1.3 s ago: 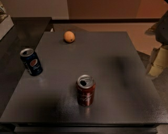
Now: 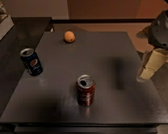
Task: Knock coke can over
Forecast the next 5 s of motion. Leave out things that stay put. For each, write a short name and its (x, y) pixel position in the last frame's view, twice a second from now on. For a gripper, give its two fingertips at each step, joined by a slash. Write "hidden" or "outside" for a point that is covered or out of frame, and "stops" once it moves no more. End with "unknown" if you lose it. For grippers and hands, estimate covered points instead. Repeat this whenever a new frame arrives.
red coke can: (86, 91) (86, 91) (86, 91) (86, 91) (86, 91) (86, 91) (86, 91) (85, 88) (86, 82) (90, 74) (99, 66)
robot gripper: (141, 80)/(137, 36) (129, 87)/(125, 41) (118, 95)/(114, 48) (107, 102)/(103, 54) (97, 105)/(94, 59) (91, 108)/(89, 63) (85, 109)/(84, 69) (81, 100)/(82, 73) (80, 90)/(83, 68) (84, 81)/(87, 61) (92, 73)/(94, 54)

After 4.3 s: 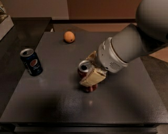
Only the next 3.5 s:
red coke can: (88, 76) (96, 68) (104, 61) (109, 61) (111, 63) (110, 65) (107, 67) (101, 68)
robot gripper: (81, 83)/(84, 63) (90, 76)/(92, 57) (98, 68)/(99, 50) (104, 69)/(104, 51) (107, 71)/(106, 53) (106, 73)/(106, 55) (106, 78)/(104, 54) (105, 83)/(103, 51)

